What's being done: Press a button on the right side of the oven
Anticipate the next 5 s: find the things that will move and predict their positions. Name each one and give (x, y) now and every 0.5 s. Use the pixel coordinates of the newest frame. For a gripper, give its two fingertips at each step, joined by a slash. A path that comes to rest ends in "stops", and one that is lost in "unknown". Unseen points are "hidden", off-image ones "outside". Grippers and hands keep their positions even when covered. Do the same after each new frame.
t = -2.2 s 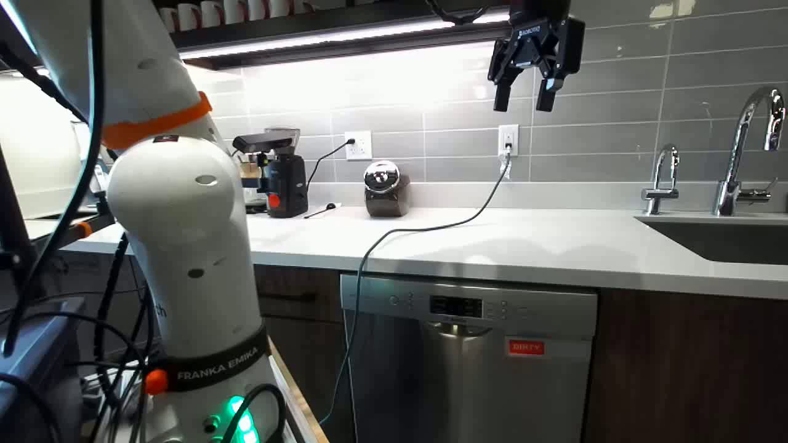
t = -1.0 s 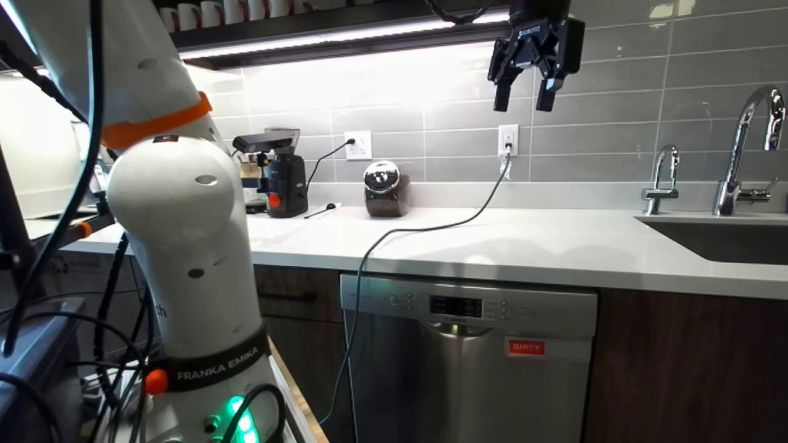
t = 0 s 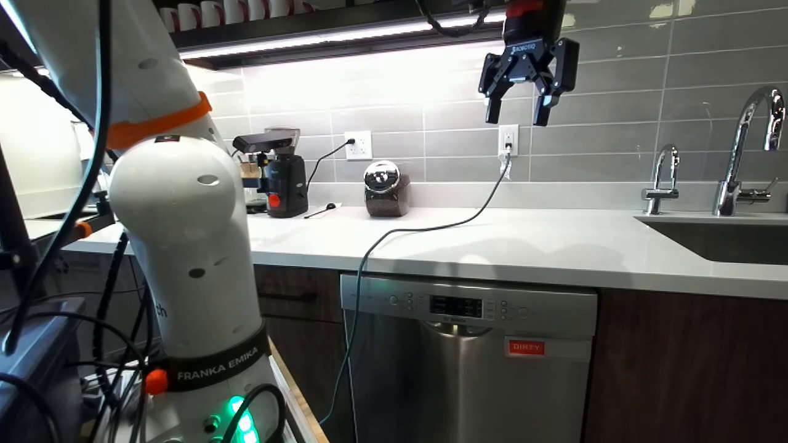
gripper: (541, 125)/(495, 124) (537, 173)/(487, 168) (519, 212)/(472, 207) (513, 226)/(466, 219) (517, 228)/(470, 223) (523, 261)/(477, 256) (521, 285)/(476, 278) (516, 302)/(472, 295) (514, 313)/(482, 308) (505, 315)/(498, 314) (503, 315)/(503, 315)

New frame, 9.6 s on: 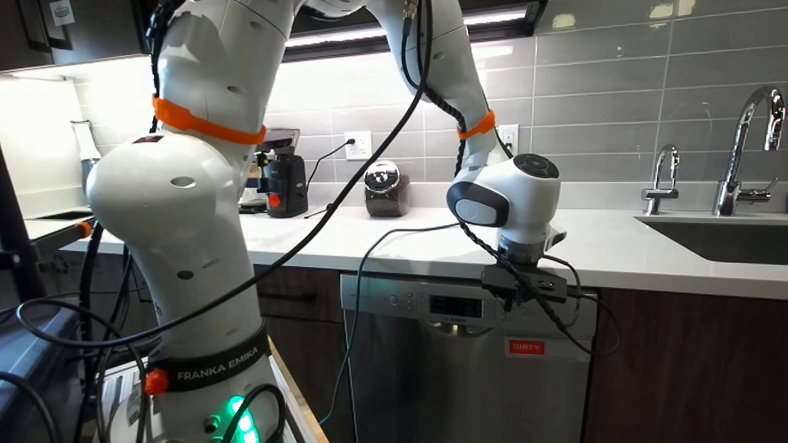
gripper: (507, 309)/(507, 308) (507, 309)/(507, 308) (507, 309)/(507, 309) (507, 309)/(507, 309) (506, 309)/(505, 309) (509, 311)/(507, 311) (518, 313)/(496, 311) (532, 309)/(488, 305) (533, 304)/(489, 301) (524, 291)/(480, 287) (517, 278)/(472, 274)

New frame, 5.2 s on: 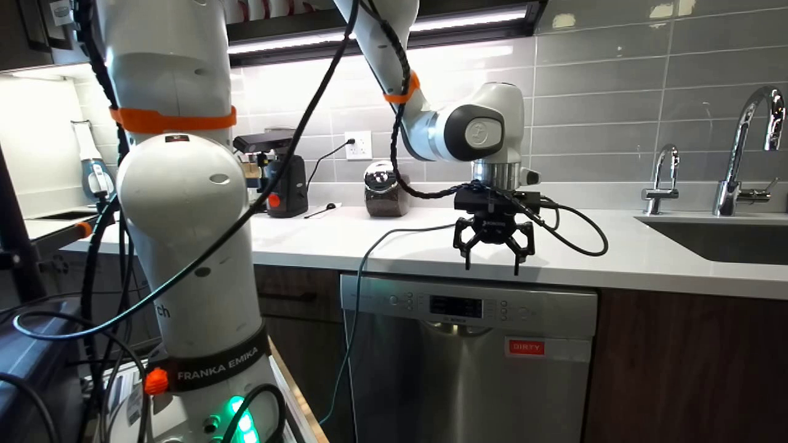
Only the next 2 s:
gripper: (515, 274)/(471, 269) (514, 260)/(469, 257) (514, 249)/(469, 247) (517, 237)/(472, 237) (518, 230)/(473, 231)

